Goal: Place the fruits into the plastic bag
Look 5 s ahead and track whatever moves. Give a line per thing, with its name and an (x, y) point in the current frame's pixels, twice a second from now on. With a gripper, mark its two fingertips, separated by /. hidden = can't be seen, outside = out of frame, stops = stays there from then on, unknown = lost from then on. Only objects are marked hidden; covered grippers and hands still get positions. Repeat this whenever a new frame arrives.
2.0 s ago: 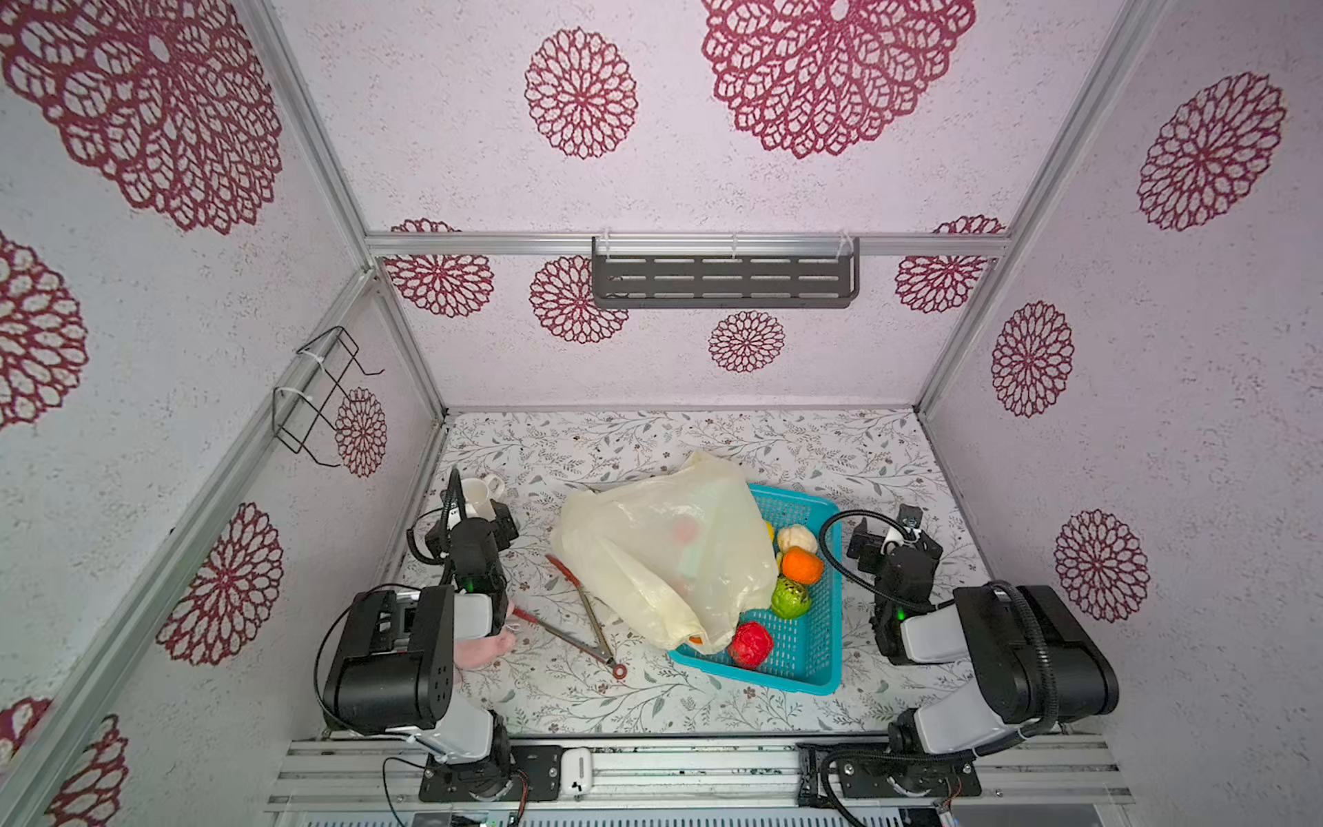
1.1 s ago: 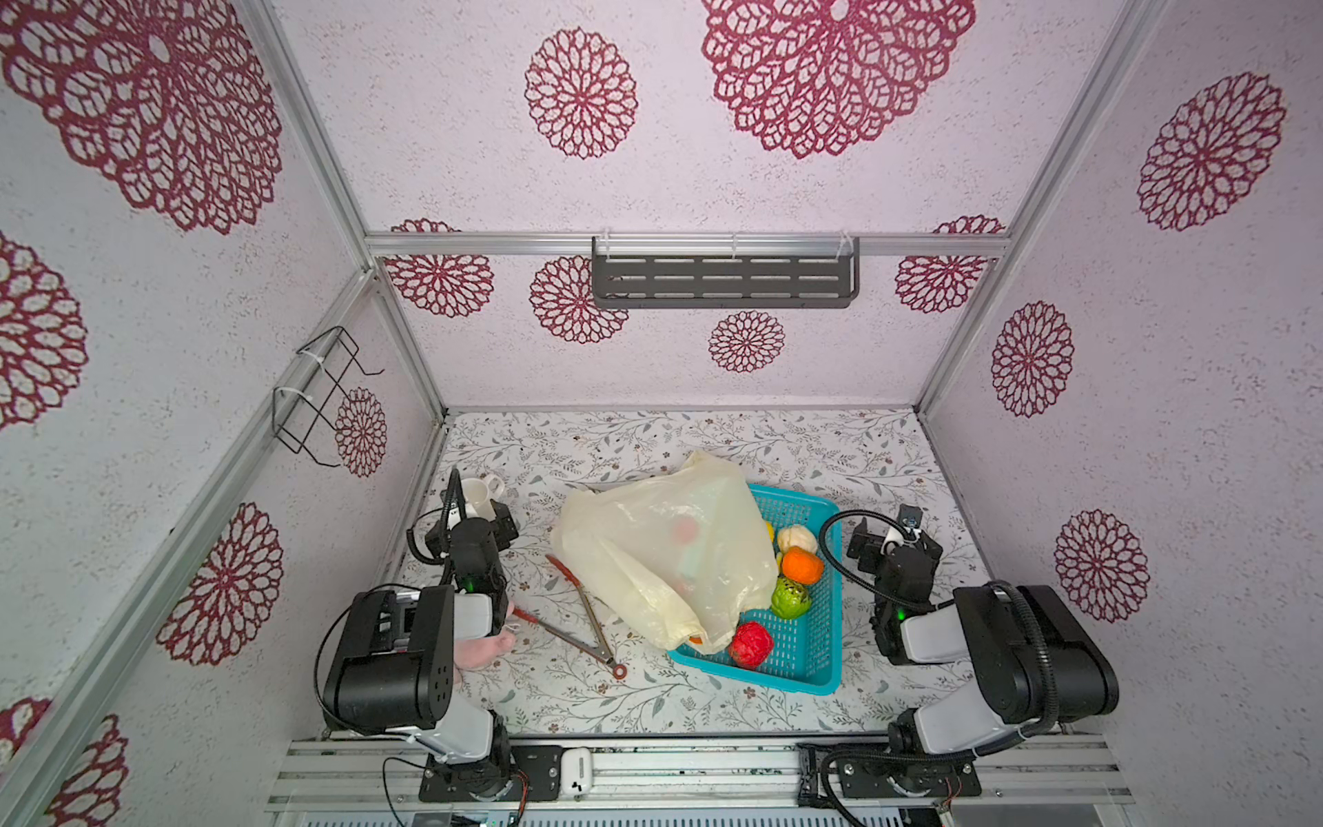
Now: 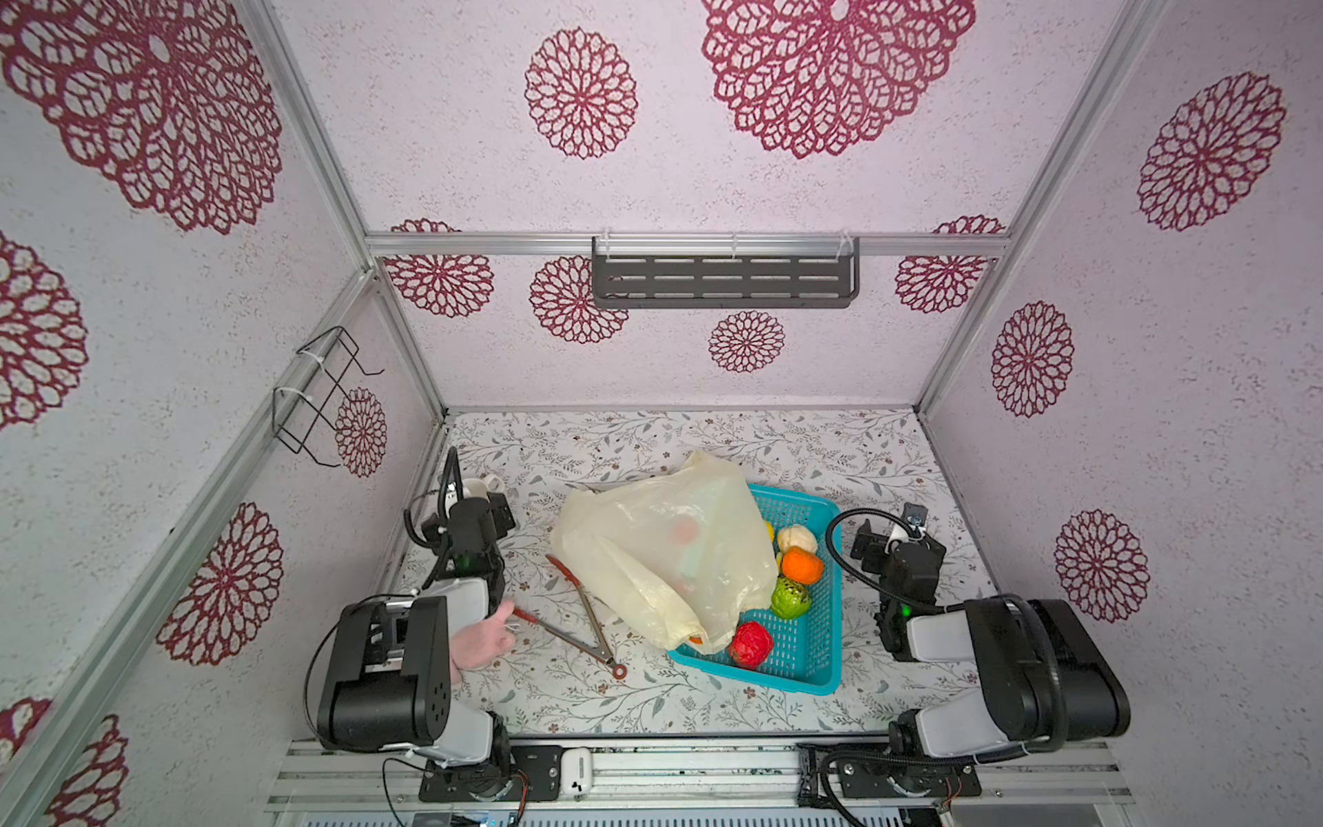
cream plastic bag: (670, 550) (670, 550) (670, 550) (674, 550) (660, 500) (645, 422) (666, 486) stops
robot's left gripper: (436, 516)/(486, 496) (467, 492)/(506, 456) (540, 540)/(573, 501) (570, 541)/(590, 520) (593, 428)/(594, 428) (615, 376)/(616, 376) (686, 508)/(687, 508) (695, 506)/(696, 507) (680, 509)/(686, 511) stops
robot's right gripper: (868, 521)/(921, 534) (865, 470)/(926, 486) (853, 466)/(914, 478) (852, 466)/(914, 478) (855, 466)/(917, 479) (839, 456)/(898, 468) (746, 452)/(783, 452) (708, 478)/(734, 483) (711, 473)/(712, 473) (698, 477)/(717, 482) (689, 483)/(691, 484)

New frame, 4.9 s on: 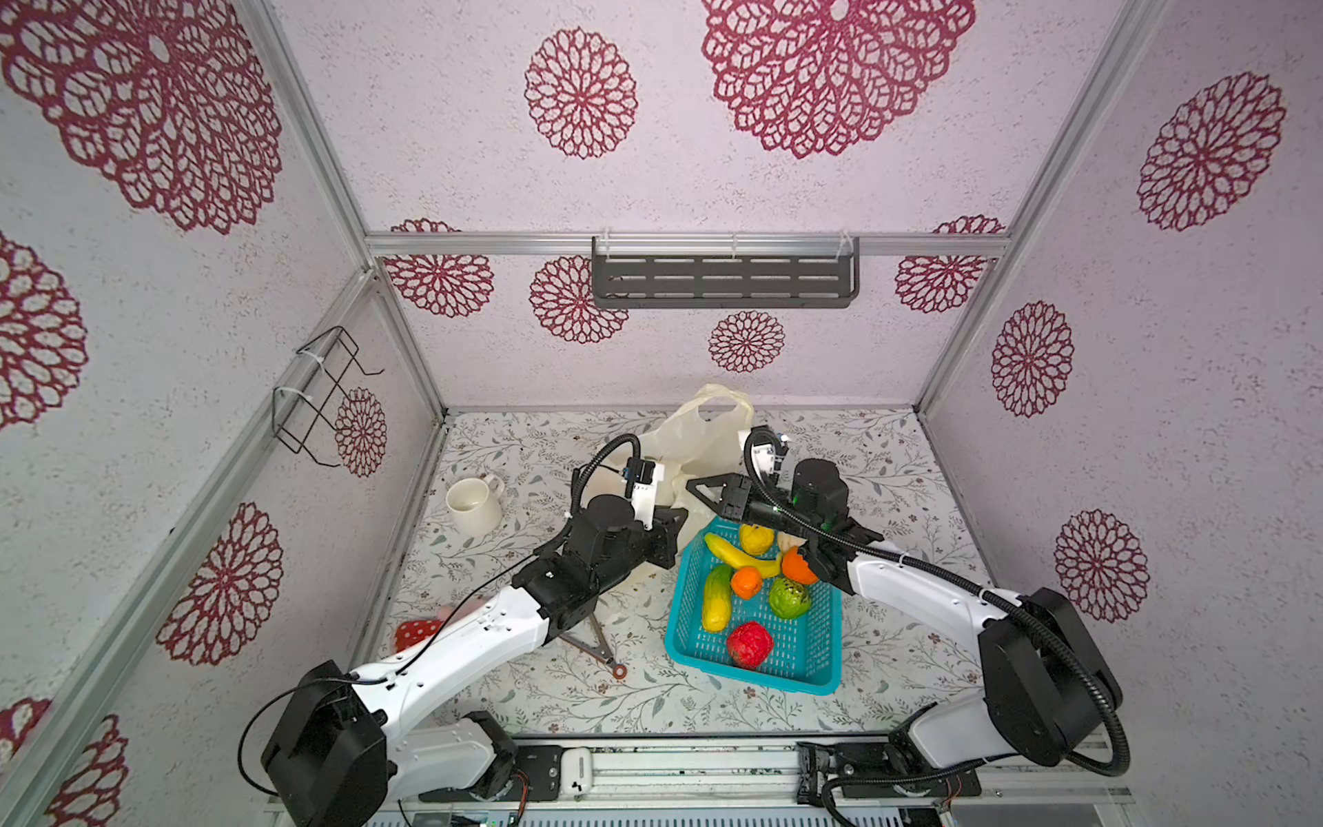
cream plastic bag: (664, 486) (657, 496) (661, 505) (664, 508) (671, 511) (683, 509) stops
robot's left gripper: (680, 510)/(685, 512) (622, 485)/(652, 487) (605, 443)/(641, 438) (624, 457)/(650, 456) (651, 482)/(652, 482) (658, 475)/(659, 475) (656, 470)/(657, 470) stops
robot's right gripper: (688, 483)/(693, 486) (694, 487)/(694, 487) (699, 520)/(699, 519) (706, 524)/(707, 523) (713, 526)/(718, 523) (806, 491)/(847, 496) (777, 512)/(814, 517) (769, 555)/(810, 555) (772, 577)/(812, 567) (758, 598)/(796, 586) (761, 613)/(783, 607)

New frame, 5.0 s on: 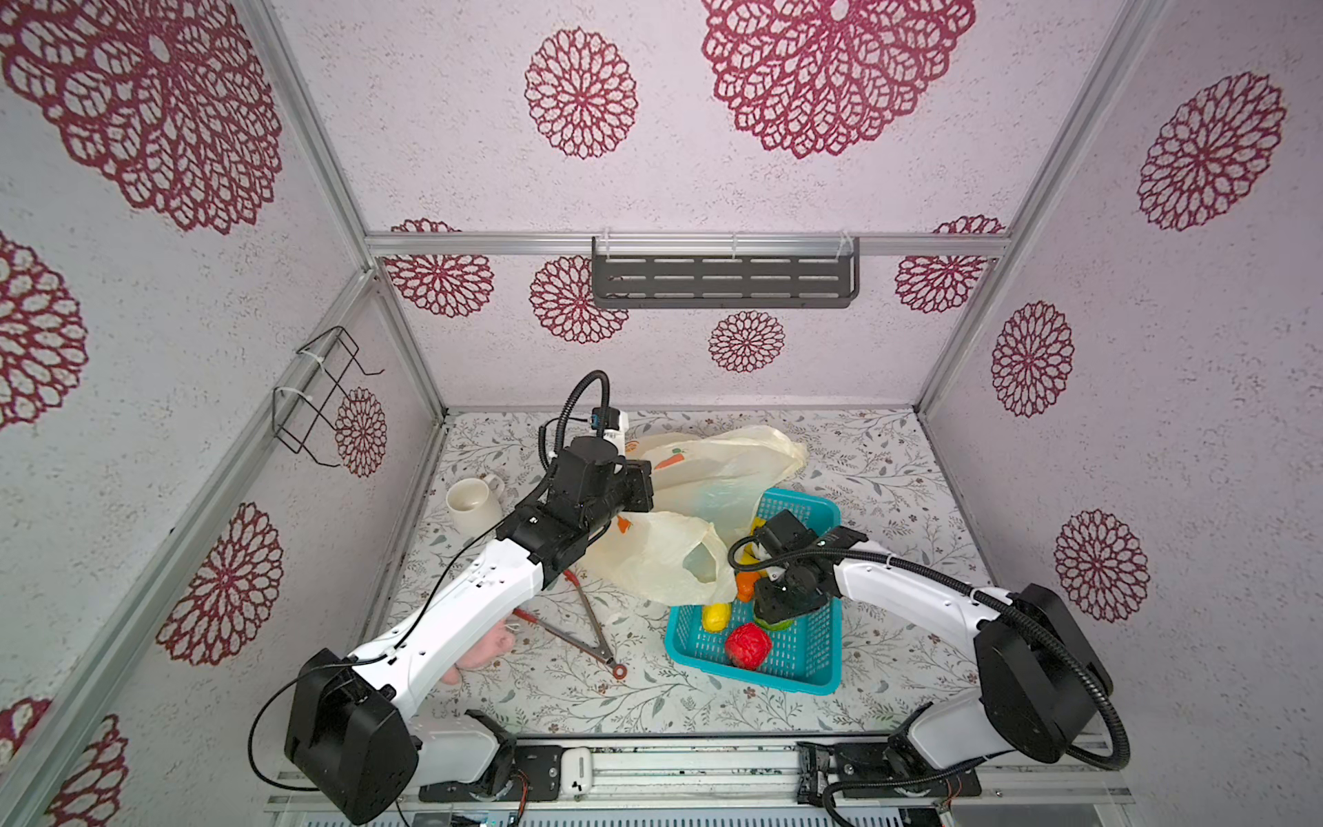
green spotted fruit: (777, 612) (771, 554) (701, 494) (657, 510) hidden hidden hidden hidden hidden hidden hidden
red fruit: (750, 645) (750, 645) (750, 645) (750, 645) (750, 645) (750, 645) (751, 645) (754, 645) (756, 638) (737, 568) (688, 522)
robot's left gripper: (647, 466)/(648, 466) (649, 467)/(650, 467) (664, 477)/(665, 477) (646, 482)/(647, 482) (632, 485)/(633, 485) stops
robot's right gripper: (761, 613)/(783, 607) (766, 558)/(790, 553) (694, 499)/(714, 492) (638, 515)/(659, 508) (642, 526)/(672, 518) (687, 512)/(720, 499) (746, 589)/(781, 579) (731, 644)/(770, 632) (737, 641)/(766, 631) (722, 562)/(752, 549) (680, 521)/(709, 509)

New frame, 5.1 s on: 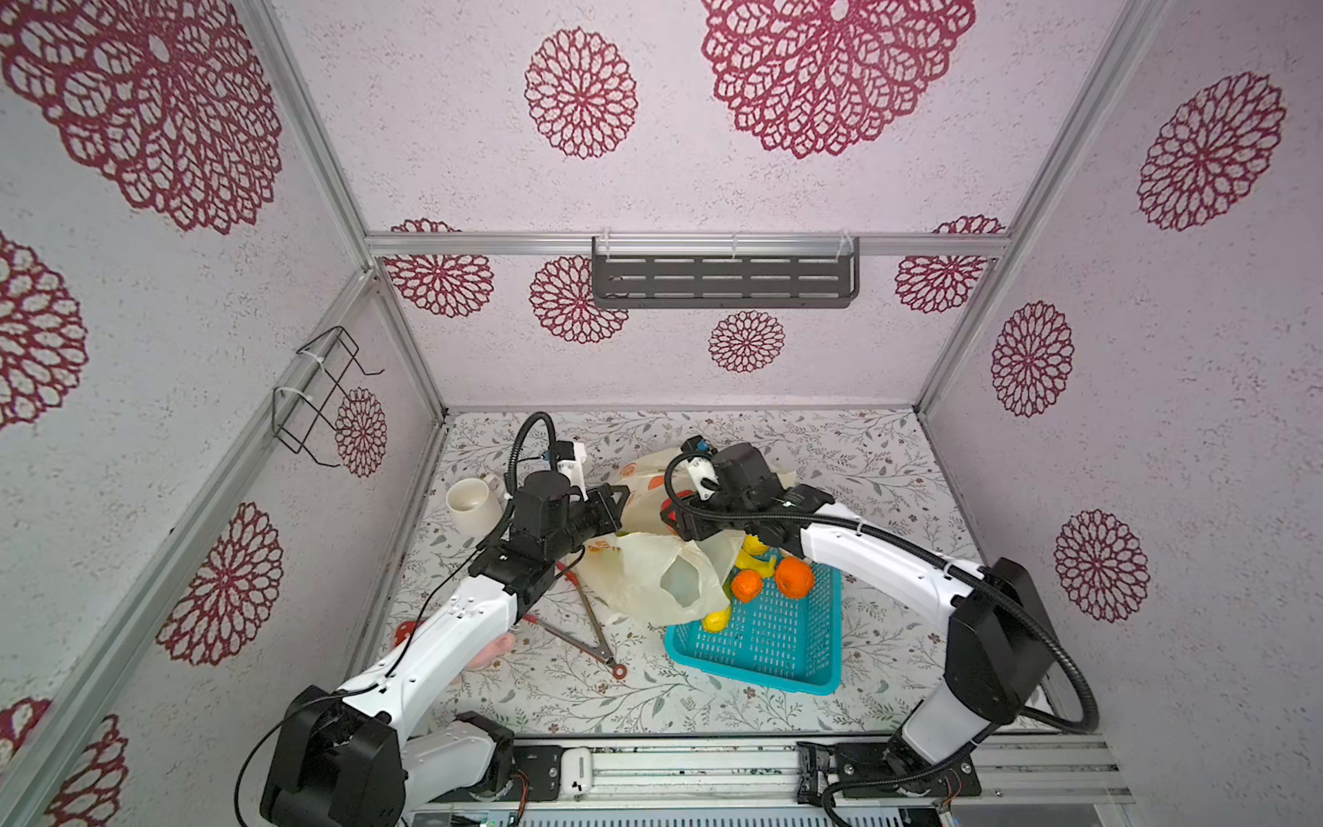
red fruit: (678, 513) (649, 540) (651, 550) hidden hidden hidden hidden hidden hidden hidden hidden
small orange: (746, 585) (746, 585) (746, 585) (746, 585) (746, 585) (745, 585) (746, 585) (750, 558) (709, 517) (670, 523) (670, 521)
robot's right gripper: (663, 516)/(690, 504) (636, 537)/(669, 523) (658, 536)/(695, 521) (739, 544)/(783, 535) (737, 592)/(773, 587) (733, 583)/(768, 580) (733, 592)/(759, 589) (736, 563)/(760, 559) (694, 519)/(716, 515) (655, 520)/(685, 514) (665, 516)/(699, 508)

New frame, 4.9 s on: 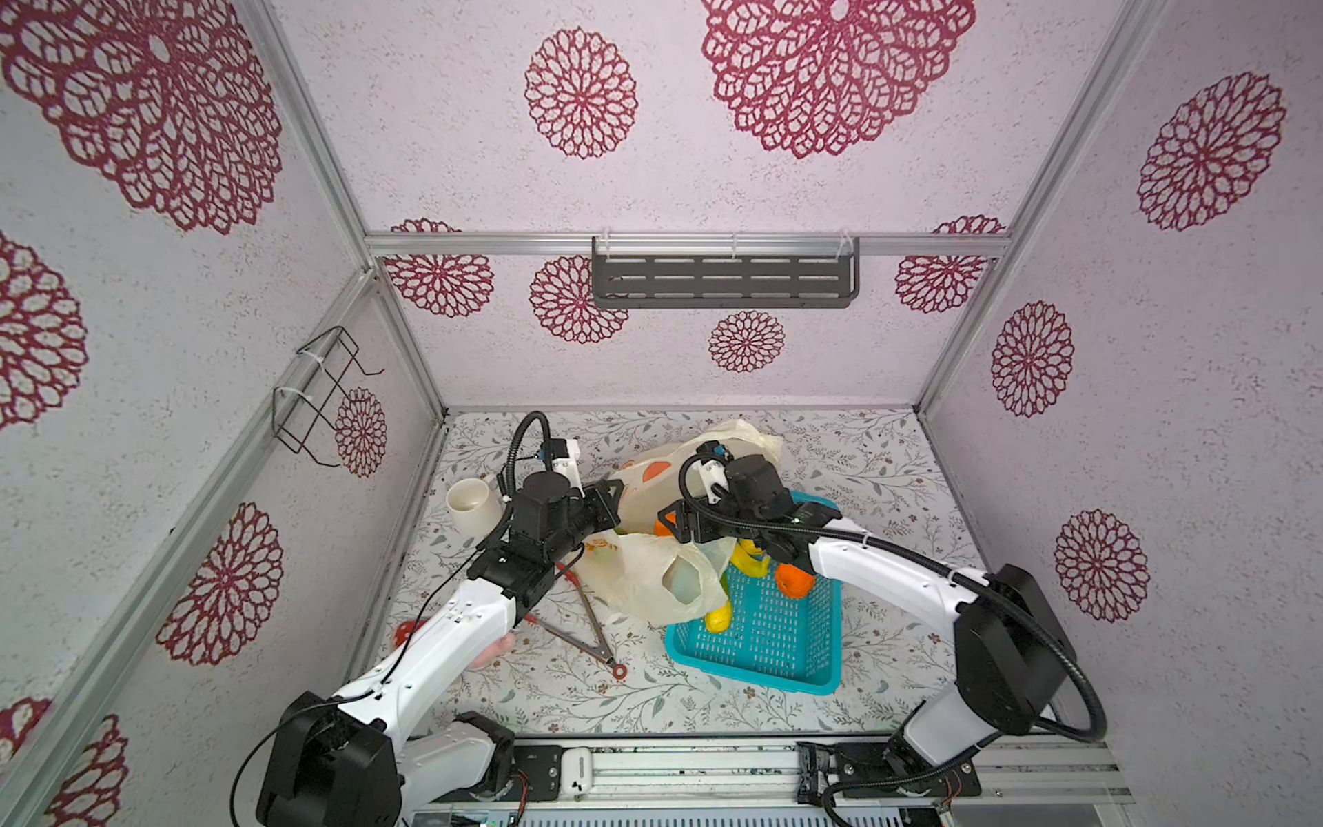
yellow-green mango: (717, 600) (717, 600) (717, 600) (720, 596) (731, 575) (717, 541) (677, 509) (651, 507) stops
robot's right gripper: (660, 515)/(694, 508) (729, 555)/(765, 545) (717, 611)/(749, 600) (706, 607)/(732, 597) (733, 610)/(752, 604) (714, 552)/(732, 545) (662, 502)/(692, 496) (693, 504)/(728, 498) (766, 542)/(810, 546) (771, 569)/(816, 572) (763, 583)/(802, 584)

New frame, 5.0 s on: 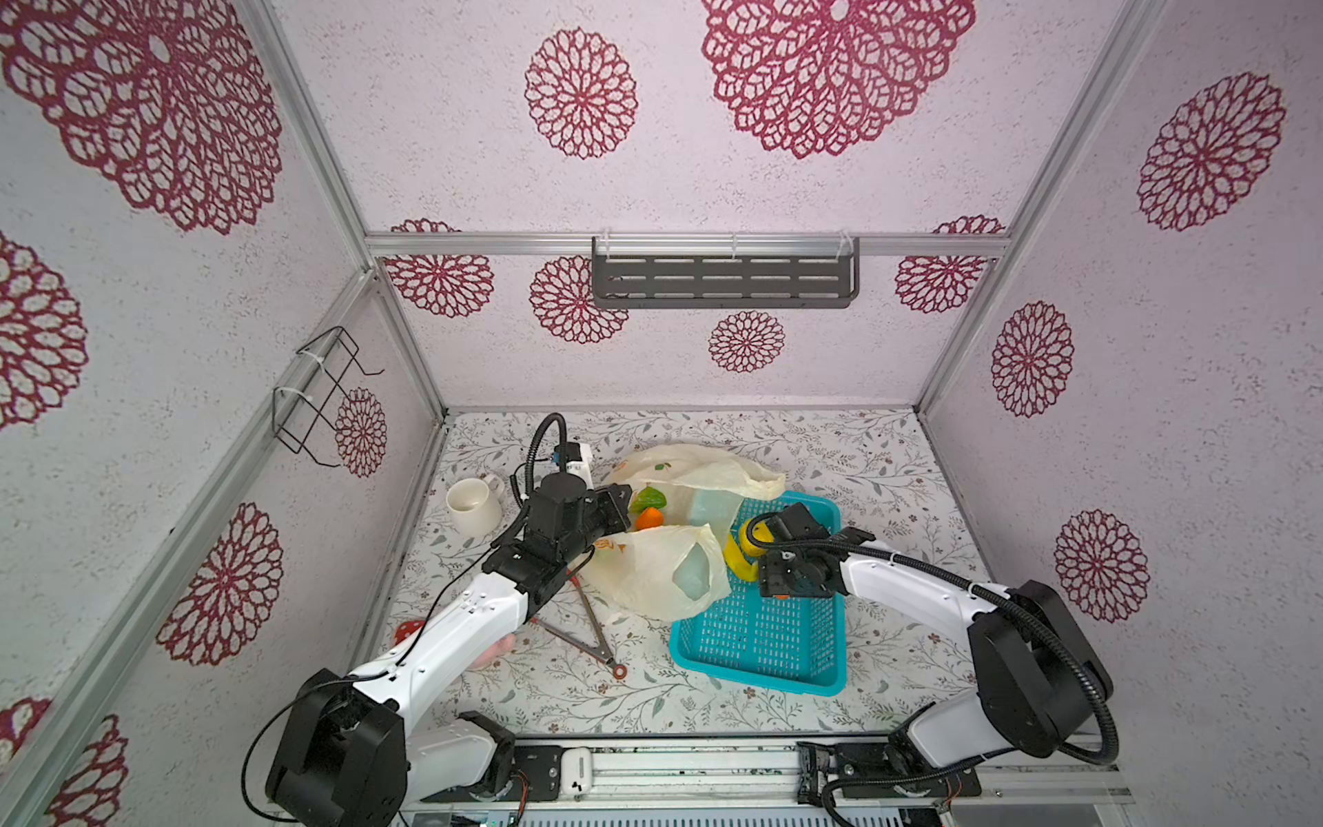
large orange: (790, 577) (790, 575) (751, 548) (709, 526) (673, 524) (663, 522) stops
robot's right gripper: (764, 581)/(803, 583) (766, 578)/(790, 579) (753, 552)/(774, 551) (688, 529)/(706, 525) (663, 526)/(693, 521) (714, 520)/(752, 515) (741, 558)/(777, 557) (740, 568)/(763, 567) (747, 563)/(752, 563) (767, 555)/(770, 555) (775, 553)/(777, 552)

